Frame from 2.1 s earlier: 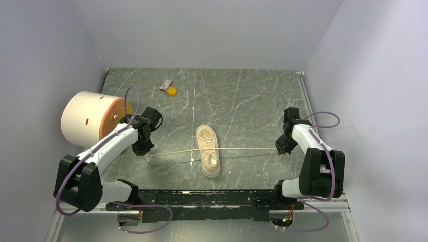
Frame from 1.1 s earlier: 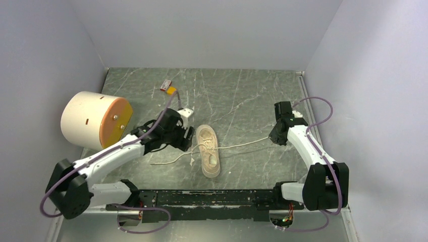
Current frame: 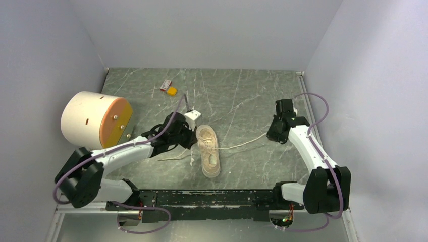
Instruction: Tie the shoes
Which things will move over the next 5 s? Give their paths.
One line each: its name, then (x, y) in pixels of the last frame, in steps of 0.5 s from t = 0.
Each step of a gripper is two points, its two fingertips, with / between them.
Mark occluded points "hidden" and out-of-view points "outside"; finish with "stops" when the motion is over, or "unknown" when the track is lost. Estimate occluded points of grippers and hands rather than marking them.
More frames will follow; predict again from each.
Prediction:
robot's left gripper: (197, 140)/(197, 141) (206, 142)/(206, 142) (202, 149)/(202, 149) (202, 152)/(202, 152) (204, 152)/(204, 152) (208, 143)/(208, 143) (206, 145)/(206, 145) stops
robot's right gripper: (270, 138)/(270, 138) (222, 117)/(222, 117) (183, 141)/(184, 141) (184, 150)/(184, 150) (186, 147)/(195, 147) (209, 146)/(220, 143) (188, 167)/(199, 160) (176, 165)/(184, 163) (174, 163)/(182, 160) (187, 167)/(187, 167) (210, 165)/(210, 165)

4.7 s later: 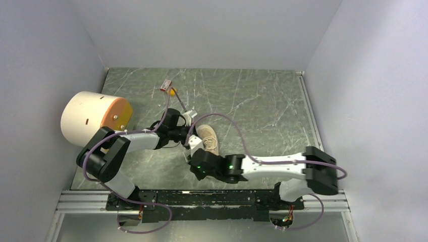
white shoelace: (204, 147) (205, 150) (210, 151) (210, 149) (210, 149) (209, 150) (210, 150) stops
robot's left gripper: (205, 146)/(205, 146) (206, 144)/(206, 144) (208, 139)/(208, 139) (206, 141)/(206, 141) (207, 142)/(207, 142) (207, 143)/(207, 143) (205, 143)/(205, 143) (202, 153)/(202, 153) (200, 138)/(205, 141) (204, 141)/(211, 145) (208, 146)/(209, 147)
robot's right gripper: (191, 169)/(191, 168) (230, 161)/(230, 161) (247, 163)/(247, 163) (223, 142)/(232, 140) (216, 150)/(220, 146) (216, 153)/(217, 152) (222, 148)/(222, 148) (222, 153)/(222, 153) (221, 155)/(221, 155) stops

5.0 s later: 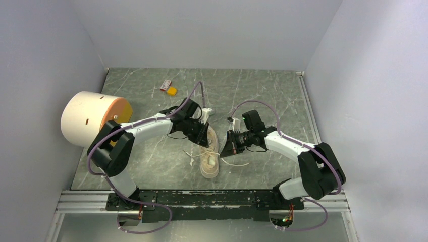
robot's right gripper: (220, 156)/(220, 156) (216, 152)/(216, 152) (213, 150)/(213, 150) (212, 150)/(212, 150) (210, 150)/(211, 150) (210, 149)/(211, 149) (210, 144)/(212, 144) (209, 146)/(212, 146) (211, 143)/(211, 143) (210, 145)/(210, 145) (206, 147)/(206, 147)

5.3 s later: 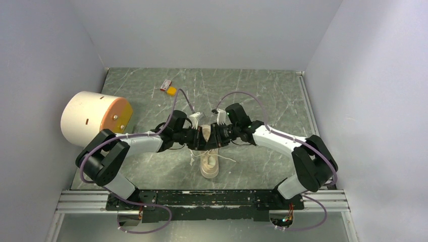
robot's left gripper: (210, 149)/(211, 149) (210, 150)/(211, 150) (210, 150)/(210, 150) (210, 150)/(210, 150) (210, 150)/(210, 150) (209, 151)/(209, 151) (200, 144)/(205, 146) (203, 138)/(209, 140) (207, 139)/(208, 139) (202, 142)/(202, 142) (195, 147)/(195, 147)
robot's right gripper: (205, 148)/(207, 148) (216, 146)/(220, 145) (215, 147)/(216, 147) (211, 147)/(212, 147) (210, 148)/(211, 148) (209, 149)/(209, 149) (210, 148)/(210, 148) (211, 148)/(211, 148) (210, 148)/(210, 148) (212, 148)/(212, 148) (218, 143)/(218, 143)

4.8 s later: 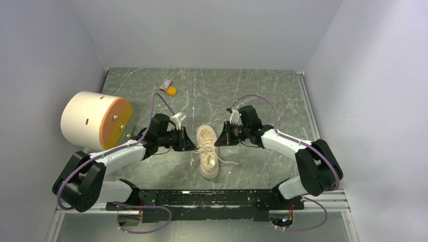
robot's left gripper: (197, 148)/(197, 148) (190, 157)/(190, 157) (185, 166)/(185, 166) (195, 133)/(206, 137) (205, 141)/(206, 141) (191, 164)/(191, 164) (193, 164)/(193, 164) (195, 163)/(195, 163) stops
robot's right gripper: (215, 144)/(215, 144) (223, 143)/(223, 143) (231, 145)/(231, 145) (224, 144)/(224, 144) (223, 145)/(223, 145) (227, 143)/(227, 143) (227, 145)/(231, 147) (215, 141)/(227, 148) (212, 143)/(223, 150) (212, 137)/(224, 144) (214, 142)/(219, 145)

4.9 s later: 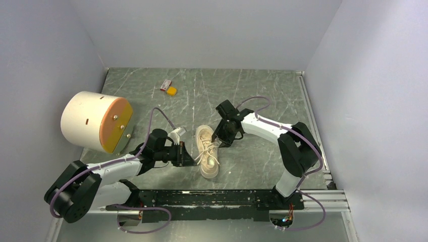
robot's left gripper: (196, 163)/(196, 163) (195, 164)/(195, 164) (193, 166)/(193, 166) (188, 167)/(188, 167) (185, 167)/(186, 167) (184, 165)/(185, 165) (180, 143)/(192, 145) (178, 87)/(193, 95) (198, 149)/(204, 150) (206, 154)/(213, 157) (209, 153)/(209, 153)
robot's right gripper: (213, 141)/(220, 146) (218, 142)/(218, 142) (224, 143)/(224, 143) (226, 144)/(227, 144) (229, 145)/(229, 145) (229, 143)/(230, 144) (220, 130)/(234, 132) (231, 101)/(248, 98) (227, 122)/(243, 123) stops

